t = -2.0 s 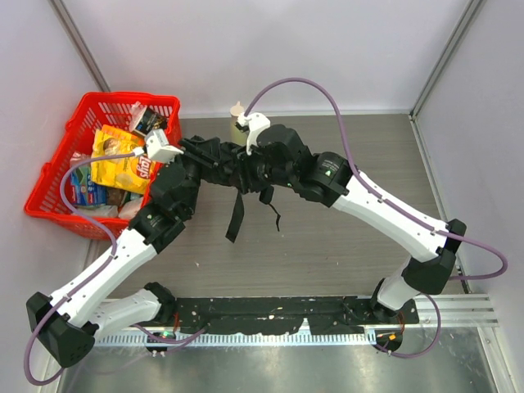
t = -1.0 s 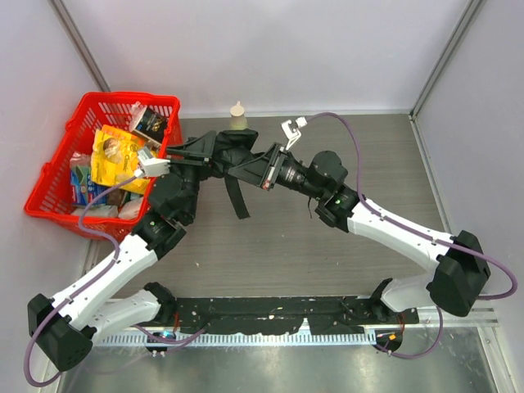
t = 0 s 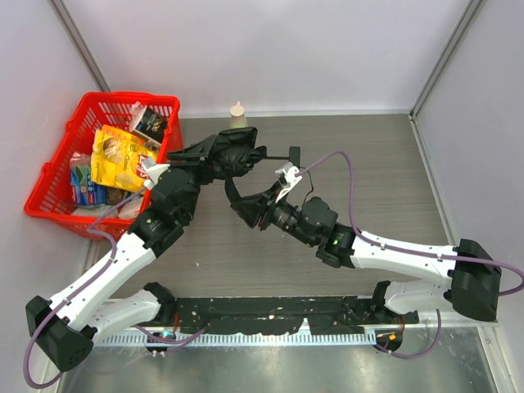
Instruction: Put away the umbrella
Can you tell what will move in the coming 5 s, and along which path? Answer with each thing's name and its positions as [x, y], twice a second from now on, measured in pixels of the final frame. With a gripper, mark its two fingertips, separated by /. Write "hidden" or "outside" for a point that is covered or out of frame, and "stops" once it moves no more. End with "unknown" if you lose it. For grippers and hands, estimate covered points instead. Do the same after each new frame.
black folding umbrella: [235, 153] [234, 149] [235, 147] [237, 147] [240, 149] [245, 153] [249, 163] [249, 188] [248, 217] [253, 242] [256, 250]
robot's left gripper: [217, 146]/[214, 136] [217, 139]/[212, 129] [219, 136]/[215, 127] [220, 134]/[217, 125] [226, 134]/[223, 126] [230, 136]/[227, 127] [239, 151]/[237, 141] [240, 180]/[242, 169] [240, 212]/[245, 202] [241, 240]/[248, 231] [244, 254]/[252, 246]
robot's right gripper: [233, 203]/[239, 198] [247, 218]/[262, 212] [265, 206]/[270, 230] [250, 203]/[249, 228] [251, 199]/[248, 221] [246, 203]/[246, 204] [243, 191]/[243, 191] [254, 161]/[254, 161] [255, 185]/[255, 185] [249, 222]/[249, 222] [257, 244]/[257, 243]

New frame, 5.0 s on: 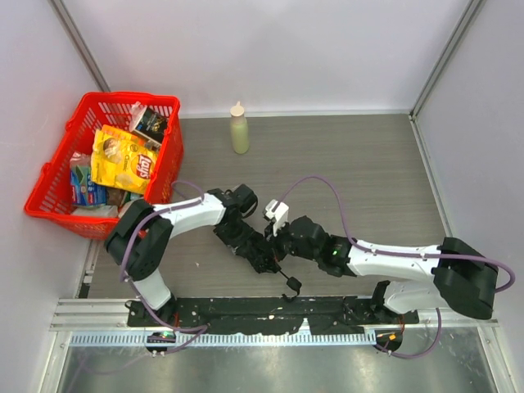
black folding umbrella: [256, 251] [256, 252] [258, 253] [257, 253] [257, 253] [261, 240] [269, 210] [270, 190] [271, 186] stops
robot's left gripper: [244, 254]/[252, 247] [243, 254]/[252, 248] [242, 255]/[251, 249] [243, 255]/[251, 248] [244, 255]/[252, 248] [252, 247]/[259, 238] [264, 196]/[269, 189] [270, 168]/[270, 160] [271, 163]/[270, 156] stops
robot's right gripper: [257, 244]/[257, 244] [249, 248]/[249, 247] [249, 251]/[250, 251] [251, 256]/[251, 255] [236, 285]/[236, 285] [257, 242]/[267, 237] [301, 215]/[313, 229] [279, 214]/[279, 234] [272, 221]/[271, 243] [263, 226]/[263, 247] [261, 224]/[260, 237]

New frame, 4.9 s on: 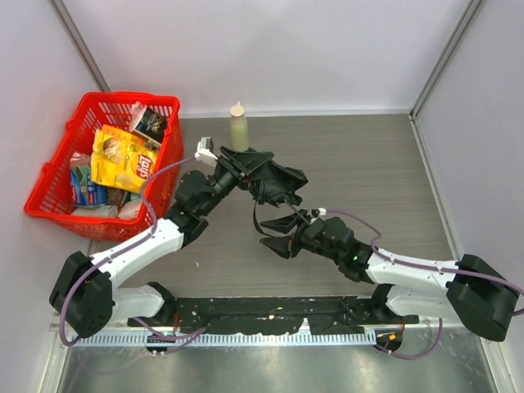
black folding umbrella: [272, 182] [271, 185] [264, 215] [268, 231] [271, 239] [273, 245] [271, 246] [265, 243] [259, 246] [252, 253] [248, 257]
robot's left gripper: [271, 159]/[270, 152] [270, 158]/[268, 151] [263, 207]/[268, 198] [261, 223]/[269, 215] [265, 237]/[273, 229] [267, 242]/[274, 234] [255, 240]/[262, 233] [255, 237]/[263, 230] [251, 247]/[260, 241] [244, 256]/[253, 250] [240, 261]/[249, 256]
robot's right gripper: [261, 224]/[261, 239] [258, 225]/[258, 226] [261, 184]/[261, 184] [270, 203]/[270, 203] [278, 220]/[278, 220] [282, 225]/[283, 225] [292, 226]/[293, 226] [281, 219]/[281, 219] [247, 245]/[248, 244] [240, 251]/[240, 251] [237, 257]/[237, 257]

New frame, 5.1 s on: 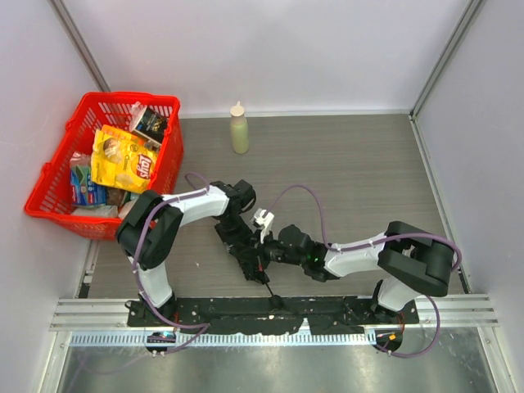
robot's right gripper: [237, 257]/[237, 257] [238, 263]/[238, 263] [234, 272]/[235, 272] [234, 272]/[237, 268] [234, 270]/[238, 266] [234, 267]/[237, 265] [232, 270]/[237, 266] [232, 268]/[237, 265] [240, 259]/[240, 259] [246, 265]/[247, 265] [247, 261]/[253, 255]

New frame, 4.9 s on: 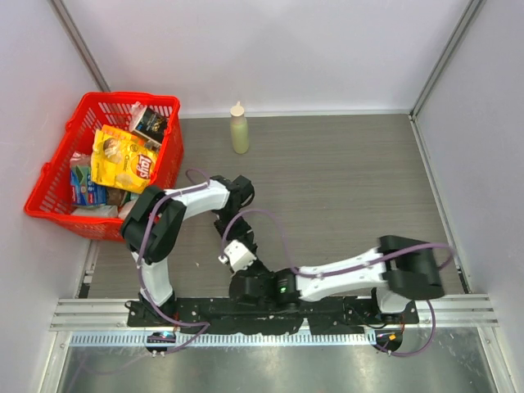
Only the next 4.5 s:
black folding umbrella: [248, 255] [245, 218] [248, 190] [257, 223] [269, 231] [273, 235] [282, 229] [306, 200] [310, 182] [313, 165]
robot's left gripper: [239, 255]/[248, 249] [240, 217]/[250, 212] [248, 168]/[260, 171] [255, 201]/[266, 204] [272, 206]/[278, 210] [283, 217]/[284, 221] [252, 199]/[259, 202] [233, 205]/[247, 207] [234, 212]/[246, 217] [235, 210]/[246, 216]
robot's right gripper: [248, 267]/[251, 263] [284, 230]/[296, 228] [300, 241]/[311, 239] [305, 243]/[316, 242] [277, 256]/[294, 246] [262, 247]/[270, 240] [269, 252]/[275, 248] [305, 197]/[313, 200] [302, 165]/[314, 172] [325, 172]/[346, 177]

